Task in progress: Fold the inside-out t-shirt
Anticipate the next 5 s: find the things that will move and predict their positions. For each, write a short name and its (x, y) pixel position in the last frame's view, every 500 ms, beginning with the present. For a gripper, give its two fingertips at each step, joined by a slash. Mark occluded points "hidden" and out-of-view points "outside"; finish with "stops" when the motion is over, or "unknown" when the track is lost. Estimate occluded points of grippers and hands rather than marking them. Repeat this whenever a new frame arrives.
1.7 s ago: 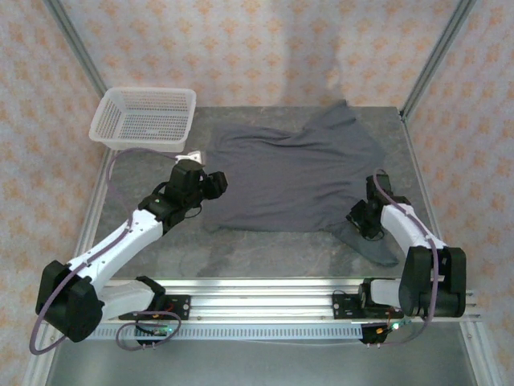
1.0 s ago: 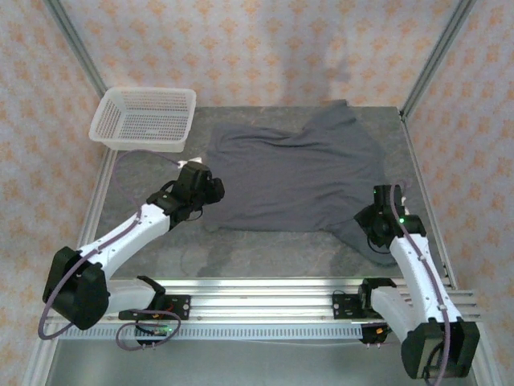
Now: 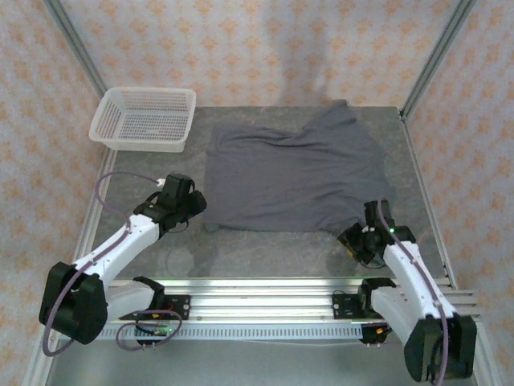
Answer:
robot's left gripper: (188, 207)/(199, 200) (212, 204)/(225, 202) (214, 206)/(226, 205) (212, 207)/(225, 206) (211, 207)/(224, 206) (209, 206)/(222, 205) (212, 208)/(225, 208) (211, 211)/(224, 210) (212, 209)/(225, 208) (187, 225)/(202, 218) (197, 226)/(203, 220)
robot's right gripper: (341, 241)/(348, 250) (359, 215)/(369, 223) (354, 220)/(361, 225) (355, 223)/(355, 223) (330, 260)/(332, 262) (382, 205)/(391, 219) (379, 228)/(386, 239) (385, 221)/(392, 233) (387, 228)/(387, 228) (391, 209)/(391, 209) (388, 209)/(388, 209)

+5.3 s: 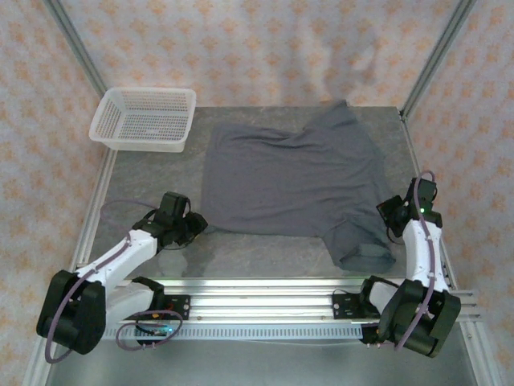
dark gray t-shirt: (302, 185) (302, 185) (302, 185) (302, 185) (302, 180) (301, 176) (301, 173) (301, 172) stops
robot's left gripper: (199, 229)/(204, 225) (204, 231)/(207, 228) (206, 231)/(212, 227) (212, 227)/(212, 227) (197, 231)/(197, 231) (194, 204)/(194, 204) (193, 185)/(193, 185) (199, 183)/(201, 182) (185, 168)/(197, 161) (221, 197)/(238, 200) (223, 200)/(241, 203)
robot's right gripper: (386, 214)/(386, 214) (385, 215)/(385, 215) (383, 216)/(383, 216) (383, 217)/(383, 217) (385, 235)/(385, 235) (391, 211)/(391, 211) (386, 190)/(386, 190) (379, 187)/(379, 188) (391, 181)/(396, 192) (368, 228)/(374, 239) (362, 217)/(362, 217)

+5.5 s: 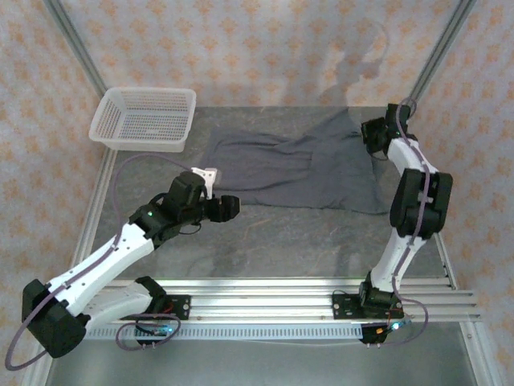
dark gray t-shirt: (301, 166) (301, 166) (301, 167) (292, 190) (289, 202) (289, 205) stops
robot's left gripper: (220, 200)/(238, 202) (214, 194)/(214, 194) (213, 193)/(213, 193) (200, 218)/(200, 218) (194, 225)/(208, 219) (195, 198)/(216, 194) (184, 200)/(206, 194) (186, 172)/(204, 166) (199, 162)/(211, 158) (200, 163)/(200, 163) (184, 165)/(184, 165)
robot's right gripper: (363, 131)/(363, 132) (362, 153)/(363, 156) (364, 195)/(364, 195) (360, 216)/(361, 217) (365, 191)/(370, 197) (352, 146)/(362, 149) (348, 155)/(350, 156) (354, 149)/(354, 149) (352, 156)/(352, 156) (353, 156)/(353, 156) (366, 162)/(366, 162)

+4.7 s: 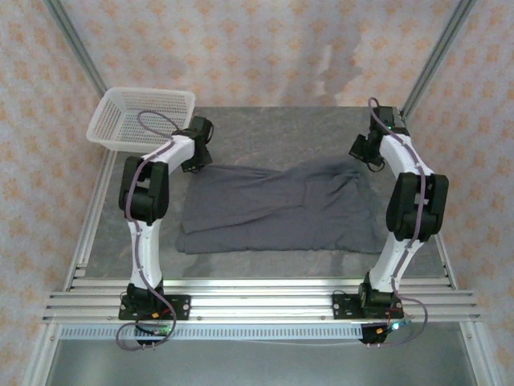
dark gray t-shirt: (288, 207) (285, 208) (282, 209) (283, 216) (284, 221) stops
robot's left gripper: (194, 164)/(194, 164) (185, 166)/(185, 166) (182, 159)/(182, 159) (178, 196)/(178, 196) (178, 218)/(178, 218) (168, 202)/(180, 195) (183, 203)/(196, 198) (180, 206)/(194, 201) (180, 207)/(194, 202) (209, 209)/(225, 209) (210, 209)/(226, 209)
robot's right gripper: (360, 156)/(360, 156) (364, 163)/(364, 163) (367, 157)/(367, 157) (373, 178)/(373, 178) (367, 213)/(369, 215) (368, 173)/(378, 182) (347, 174)/(357, 179) (349, 177)/(349, 177) (360, 170)/(370, 175) (358, 181)/(364, 183) (358, 182)/(361, 183)

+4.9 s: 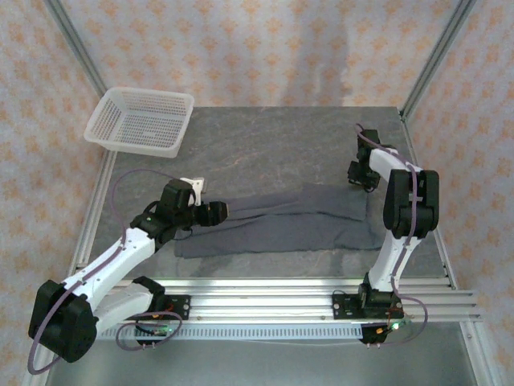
dark gray t-shirt: (285, 223) (285, 223) (286, 221) (284, 222) (283, 223) (283, 224) (284, 216) (285, 206) (268, 201) (253, 196) (253, 196)
robot's left gripper: (210, 209)/(226, 209) (209, 208)/(225, 208) (208, 209)/(225, 209) (208, 209)/(225, 209) (211, 208)/(227, 208) (223, 212)/(223, 212) (221, 208)/(221, 208) (251, 150)/(251, 150) (276, 132)/(276, 132) (251, 116)/(257, 112) (213, 172)/(224, 168)
robot's right gripper: (356, 182)/(362, 184) (358, 183)/(358, 183) (363, 173)/(363, 173) (361, 196)/(361, 196) (373, 204)/(380, 213) (335, 193)/(336, 194) (348, 207)/(348, 207) (340, 219)/(340, 219) (278, 239)/(278, 239) (280, 216)/(281, 216) (288, 225)/(300, 228)

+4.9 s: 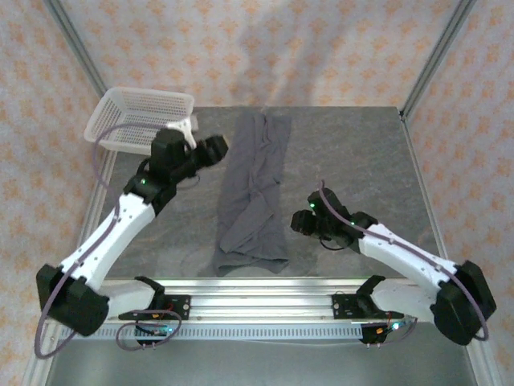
dark gray t-shirt: (253, 196) (253, 196) (252, 196) (252, 196) (252, 196) (252, 196) (252, 196) (252, 196) (253, 194) (257, 183) (261, 173)
robot's left gripper: (215, 144)/(226, 140) (203, 224)/(219, 218) (210, 236)/(226, 229) (217, 238)/(229, 232) (206, 239)/(220, 234) (217, 237)/(224, 235) (210, 239)/(221, 236) (214, 241)/(221, 239) (226, 237)/(227, 237) (227, 246)/(227, 246) (230, 221)/(230, 221)
robot's right gripper: (295, 221)/(306, 225) (273, 228)/(284, 232) (272, 238)/(272, 239) (272, 236)/(272, 236) (274, 237)/(274, 237) (275, 240)/(275, 240) (275, 240)/(275, 240) (275, 240)/(275, 240) (275, 240)/(275, 240) (287, 247)/(287, 247) (293, 217)/(293, 217)

